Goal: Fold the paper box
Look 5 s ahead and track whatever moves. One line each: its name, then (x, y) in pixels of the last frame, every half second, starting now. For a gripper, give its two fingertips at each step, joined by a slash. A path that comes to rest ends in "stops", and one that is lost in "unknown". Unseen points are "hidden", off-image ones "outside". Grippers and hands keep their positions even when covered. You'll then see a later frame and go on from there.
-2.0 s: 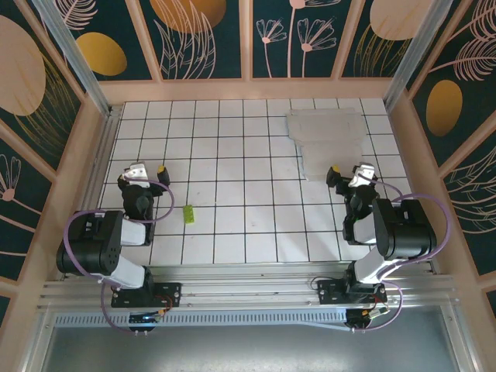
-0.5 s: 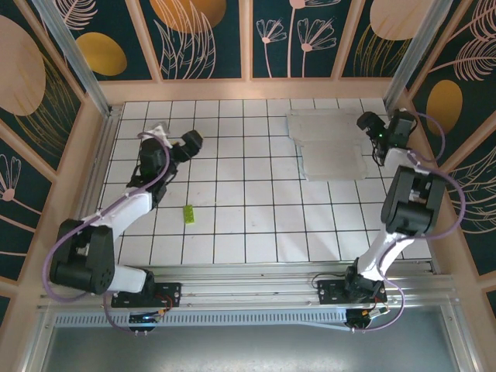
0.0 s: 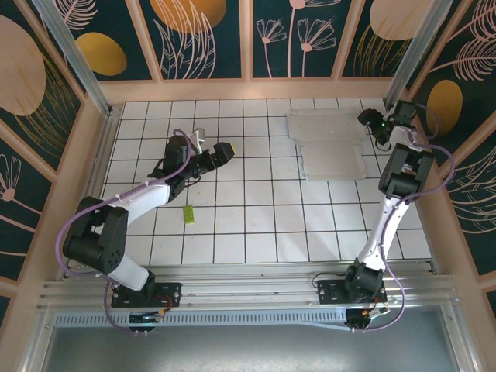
white and blue paper box: (328, 143) (328, 143) (304, 153) (282, 158) (266, 159) (262, 160) (259, 162) (256, 165) (255, 166) stops
robot's left gripper: (217, 158)/(233, 149) (218, 159)/(235, 150) (215, 160)/(233, 151) (212, 131)/(233, 123) (214, 153)/(228, 148) (220, 146)/(228, 143) (224, 141)/(224, 141) (222, 129)/(222, 129) (223, 133)/(223, 133) (223, 131)/(223, 131) (208, 125)/(218, 128)
robot's right gripper: (361, 118)/(373, 132) (355, 124)/(366, 133) (349, 133)/(349, 133) (320, 135)/(321, 135) (300, 134)/(300, 134) (297, 135)/(297, 135) (298, 133)/(303, 135) (280, 126)/(298, 113) (268, 131)/(272, 121) (265, 135)/(267, 131) (265, 134)/(265, 134)

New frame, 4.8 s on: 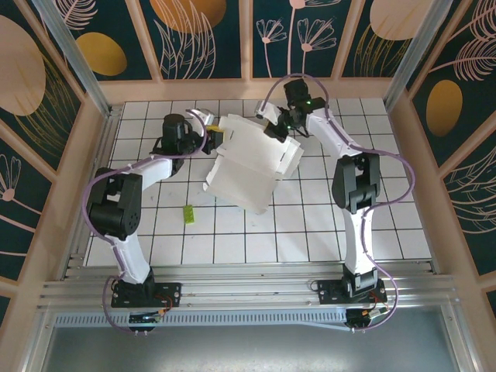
robot's left gripper: (218, 129)/(223, 132) (205, 131)/(214, 126) (221, 139)/(223, 131) (227, 136)/(227, 130) (230, 131)/(230, 131) (231, 129)/(231, 129) (231, 129)/(231, 129) (230, 136)/(231, 128) (213, 111)/(222, 107) (227, 128)/(236, 128) (234, 130)/(240, 129)
robot's right gripper: (265, 132)/(265, 131) (264, 140)/(264, 140) (264, 138)/(264, 138) (260, 138)/(260, 137) (258, 151)/(260, 139) (250, 99)/(264, 90) (252, 131)/(262, 132) (253, 140)/(260, 142) stops

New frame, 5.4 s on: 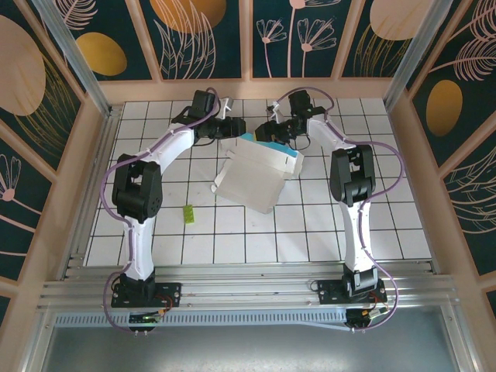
robot's left gripper: (234, 130)/(244, 129) (227, 133)/(237, 132) (236, 136)/(243, 134) (221, 144)/(230, 143) (224, 154)/(232, 153) (225, 150)/(235, 149) (228, 150)/(236, 149) (221, 151)/(231, 151) (225, 149)/(233, 150) (224, 159)/(232, 159) (230, 158)/(234, 159)

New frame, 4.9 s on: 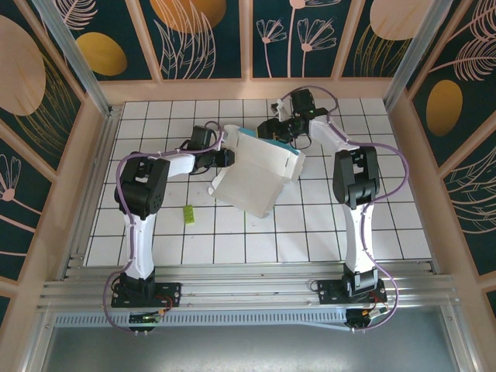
white and blue paper box: (255, 169) (255, 169) (257, 169) (256, 173) (252, 180) (252, 183) (253, 182) (252, 180) (249, 178) (250, 171) (258, 162)
robot's left gripper: (228, 158)/(233, 158) (233, 159)/(238, 160) (235, 160)/(239, 161) (232, 155)/(240, 157) (216, 131)/(225, 133) (226, 151)/(230, 152) (226, 153)/(226, 153) (228, 149)/(228, 149) (227, 147)/(227, 148) (228, 144)/(235, 146) (227, 143)/(235, 146)
robot's right gripper: (257, 136)/(265, 139) (256, 136)/(265, 139) (256, 136)/(265, 139) (257, 137)/(266, 139) (257, 139)/(267, 141) (257, 139)/(266, 141) (256, 140)/(269, 140) (263, 148)/(276, 141) (271, 146)/(271, 146) (271, 134)/(271, 134) (271, 132)/(271, 131)

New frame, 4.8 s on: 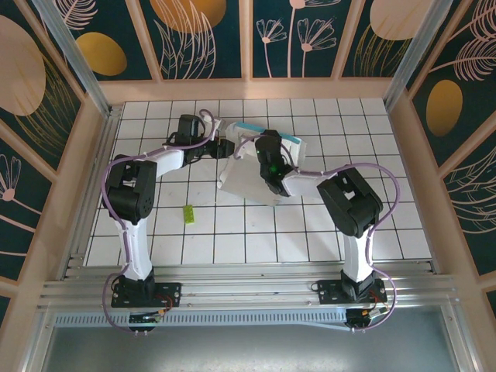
robot's left gripper: (227, 143)/(235, 146) (233, 144)/(237, 146) (231, 156)/(235, 156) (224, 158)/(230, 159) (213, 135)/(225, 139) (218, 142)/(227, 145) (225, 141)/(225, 141) (230, 140)/(231, 140) (232, 137)/(233, 137) (236, 135)/(237, 134) (240, 132)/(241, 132)
robot's right gripper: (271, 132)/(271, 131) (269, 130)/(269, 130) (268, 134)/(268, 133) (268, 142)/(268, 141) (267, 138)/(267, 137) (267, 137)/(268, 136) (269, 134)/(269, 133) stops

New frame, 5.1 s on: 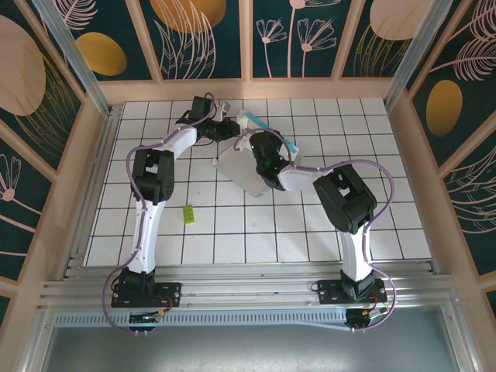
white and blue paper box: (257, 153) (257, 152) (254, 156) (250, 163) (249, 165) (251, 164) (252, 163) stops
robot's left gripper: (240, 132)/(241, 132) (240, 135)/(242, 135) (239, 132)/(244, 131) (238, 129)/(244, 130) (227, 134)/(236, 135) (232, 136)/(237, 137) (231, 148)/(234, 148) (227, 149)/(233, 149) (220, 129)/(228, 132) (228, 129)/(233, 131) (232, 128)/(232, 128)

